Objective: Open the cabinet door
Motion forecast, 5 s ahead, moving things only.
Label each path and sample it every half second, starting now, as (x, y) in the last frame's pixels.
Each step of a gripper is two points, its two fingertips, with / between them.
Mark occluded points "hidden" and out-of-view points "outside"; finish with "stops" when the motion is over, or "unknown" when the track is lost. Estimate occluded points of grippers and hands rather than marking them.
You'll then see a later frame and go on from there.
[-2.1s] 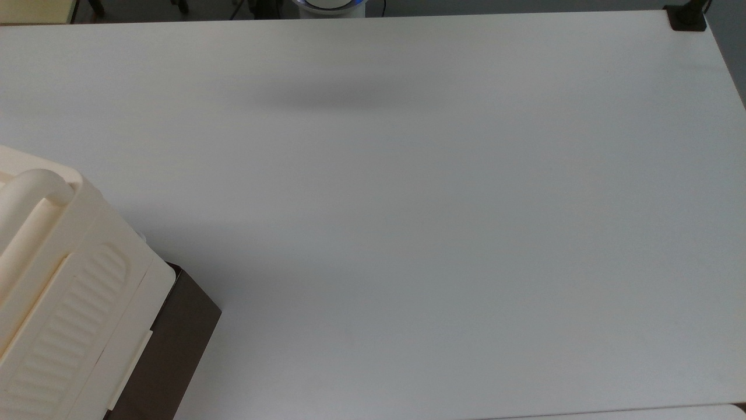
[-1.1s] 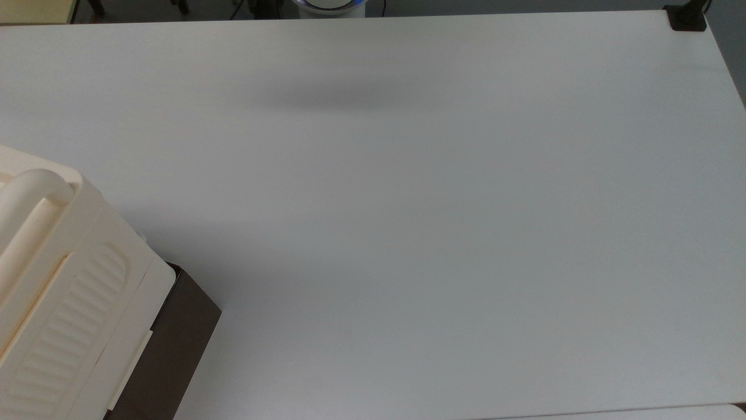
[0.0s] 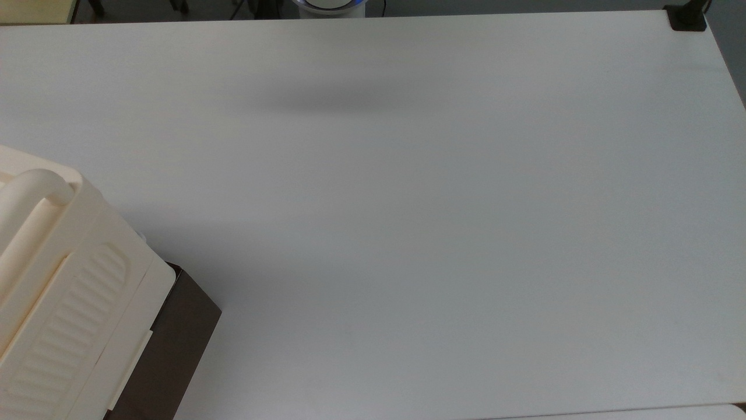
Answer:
gripper: (193, 13)/(263, 11) (186, 31)/(258, 31) (162, 76)/(228, 79) (145, 140)/(194, 143) (102, 164)/(150, 171) (76, 172)/(118, 180) (67, 179)/(109, 188) (54, 183)/(96, 193) (57, 191)/(100, 202) (71, 199)/(94, 205) (79, 202)/(93, 205)

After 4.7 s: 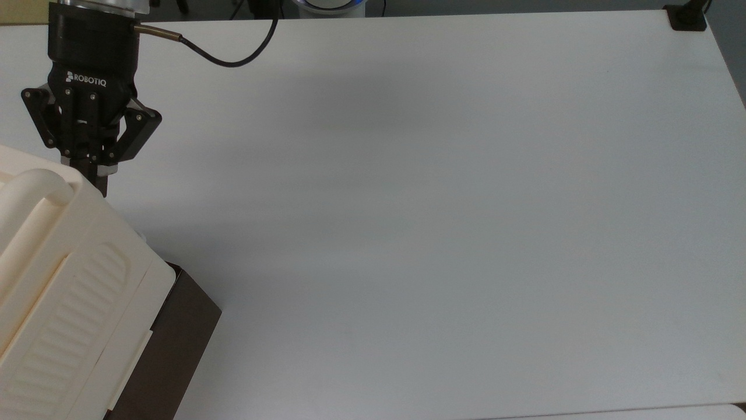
cream plastic cabinet door: hidden hidden hidden hidden (66, 161) (66, 129) (61, 98) (48, 72) (36, 59) (33, 56) (31, 55)
gripper: (79, 202)/(94, 205) (79, 202)/(93, 205) (86, 197)/(99, 200) (111, 173)/(124, 175) (121, 152)/(135, 154) (124, 108)/(140, 109) (111, 69)/(130, 69) (83, 37)/(101, 37) (38, 18)/(73, 18) outside outside

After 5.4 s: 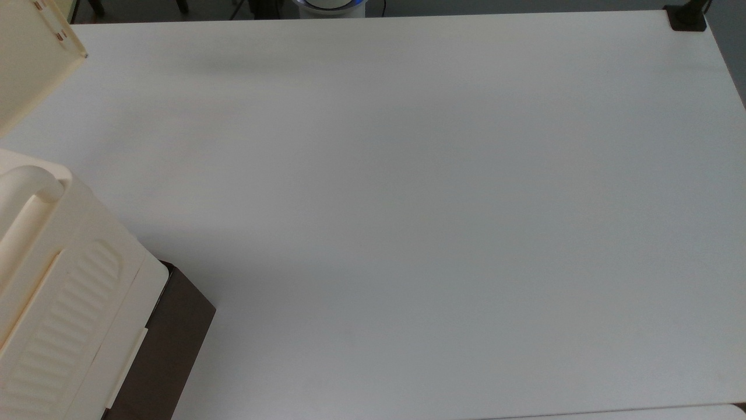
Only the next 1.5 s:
gripper: outside outside (203, 17)/(275, 18) (189, 16)/(262, 19)

